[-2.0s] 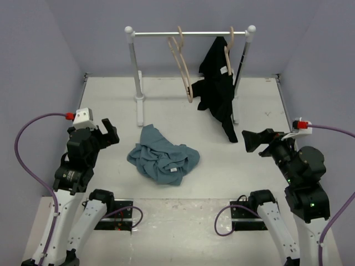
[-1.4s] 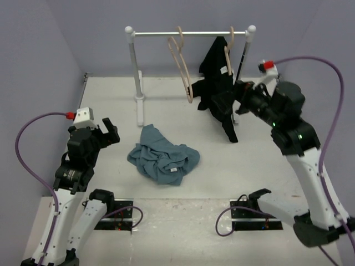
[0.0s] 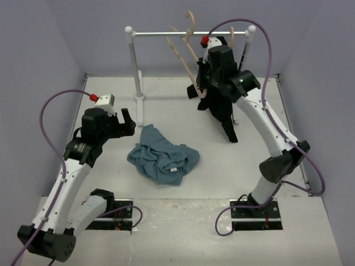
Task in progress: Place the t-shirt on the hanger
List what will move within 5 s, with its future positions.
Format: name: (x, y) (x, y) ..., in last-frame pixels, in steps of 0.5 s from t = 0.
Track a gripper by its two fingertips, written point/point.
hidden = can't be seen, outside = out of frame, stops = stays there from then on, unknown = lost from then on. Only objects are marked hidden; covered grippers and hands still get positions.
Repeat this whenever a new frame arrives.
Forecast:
blue t-shirt: (163, 158) (163, 158) (163, 158) (163, 158) (163, 158) (164, 156) (164, 140) (165, 137) stops
beige hanger: (187, 58) (216, 101) (239, 107) (240, 111) (236, 114) (230, 117) (223, 117) (214, 127) (209, 140) (211, 138) (210, 135)
robot's left gripper: (115, 126)/(135, 124) (162, 147)/(177, 156) (177, 150)/(183, 157) (176, 153)/(183, 161) (179, 157)/(183, 160) (181, 145)/(181, 145) (167, 91)/(167, 91) (168, 94)/(168, 94) (164, 94)/(164, 94) (166, 97)/(166, 97) (170, 98)/(170, 98)
robot's right gripper: (198, 80)/(198, 80) (227, 124)/(228, 124) (249, 135)/(250, 135) (250, 138)/(251, 138) (246, 140)/(247, 139) (242, 142)/(243, 142) (241, 147)/(241, 146) (237, 158)/(238, 157) (234, 168)/(235, 168) (239, 165)/(239, 165) (236, 162)/(236, 162)

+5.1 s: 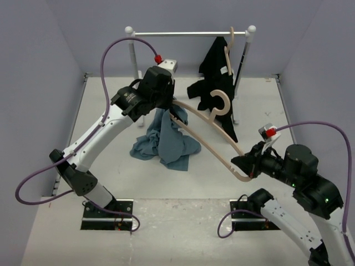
blue t-shirt: (166, 137) (166, 130) (166, 121) (162, 122) (168, 120) (169, 131) (168, 141) (166, 145) (163, 146) stops
beige hanger: (210, 135) (198, 117) (186, 99) (169, 99) (186, 97) (190, 116) (192, 128) (191, 133) (184, 124) (180, 112) (182, 112)
robot's left gripper: (172, 101)/(172, 101) (171, 94)/(171, 94) (173, 100)/(173, 100) (179, 117)/(179, 117) (132, 79)/(158, 92) (169, 84)/(179, 112) (176, 96)/(178, 121) (178, 125)/(178, 126) (169, 127)/(170, 128) (164, 121)/(164, 122) (167, 122)/(167, 123)
robot's right gripper: (232, 159)/(232, 158) (216, 126)/(217, 125) (205, 127)/(206, 127) (196, 123)/(197, 122) (208, 129)/(209, 128) (219, 140)/(220, 139) (224, 148)/(225, 148) (229, 147)/(229, 146) (237, 135)/(260, 124) (209, 129)/(221, 129) (184, 136)/(191, 136)

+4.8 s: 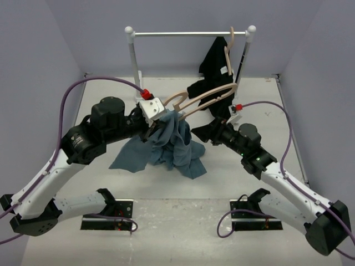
blue t-shirt: (161, 147) (164, 146) (174, 146) (182, 148) (189, 149) (197, 157) (202, 162) (200, 158) (201, 153) stops
beige hanger: (181, 112) (182, 113) (182, 122) (186, 130) (193, 132) (198, 144) (202, 151) (202, 144) (202, 131) (201, 128) (200, 129)
robot's left gripper: (165, 122)/(166, 123) (167, 121)/(168, 121) (162, 132)/(162, 133) (170, 139)/(170, 140) (182, 138)/(182, 139) (182, 146)/(182, 147) (189, 151)/(189, 152) (192, 131)/(188, 149) (184, 106)/(190, 126) (190, 102)/(197, 117) (208, 118)/(209, 120)
robot's right gripper: (192, 130)/(200, 131) (190, 140)/(190, 140) (245, 100)/(246, 100) (232, 109)/(232, 109) (209, 119)/(214, 118) (230, 140)/(245, 125) (216, 156)/(222, 140) (219, 148)/(219, 147) (215, 138)/(216, 137) (216, 137)/(217, 136) (212, 138)/(213, 137)

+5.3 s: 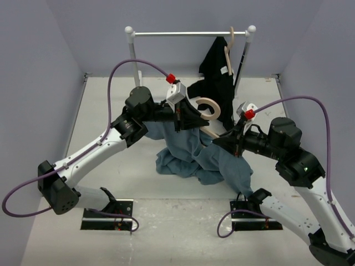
blue t-shirt: (200, 153) (193, 144) (194, 135) (196, 130) (192, 132) (186, 135) (182, 133) (175, 144) (170, 155) (172, 158) (176, 152)
beige hanger: (199, 130) (191, 115) (189, 105) (185, 101) (184, 100) (184, 101) (180, 97) (172, 119) (166, 136) (166, 135) (171, 118)
robot's left gripper: (209, 121)/(209, 123) (203, 105)/(204, 105) (198, 87)/(199, 87) (192, 83)/(192, 83) (191, 82)/(192, 82) (191, 84)/(191, 84) (190, 81)/(191, 82) (182, 113)/(182, 114) (179, 130)/(179, 131) (178, 133)/(178, 134) (152, 61)/(173, 75)
robot's right gripper: (213, 140)/(214, 139) (229, 145)/(243, 125) (147, 176)/(163, 157) (144, 158)/(150, 155) (129, 175)/(129, 174) (122, 183)/(123, 183) (119, 194)/(128, 185) (224, 145)/(233, 131) (209, 168)/(222, 139) (214, 159)/(215, 158) (201, 140)/(202, 139)

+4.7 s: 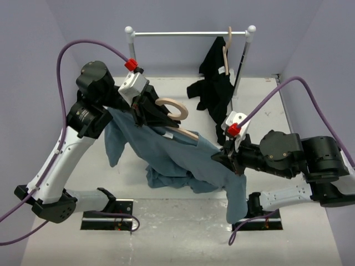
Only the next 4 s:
blue t-shirt: (175, 159) (176, 145) (187, 123) (187, 116) (184, 111) stops
beige hanger: (167, 131) (174, 106) (199, 69) (192, 62) (186, 57) (184, 58) (185, 60) stops
robot's left gripper: (181, 122)/(180, 125) (91, 81)/(118, 77) (105, 117)/(129, 118) (110, 131)/(132, 134) (114, 132)/(135, 136) (114, 133)/(135, 136) (111, 134)/(133, 135) (96, 135)/(118, 129) (92, 136)/(115, 130)
robot's right gripper: (211, 154)/(211, 153) (197, 126)/(198, 125) (210, 92)/(211, 92) (191, 89)/(192, 89) (186, 75)/(187, 75) (182, 79)/(183, 80) (175, 84)/(192, 86) (219, 92)/(242, 94) (245, 134)/(266, 136)

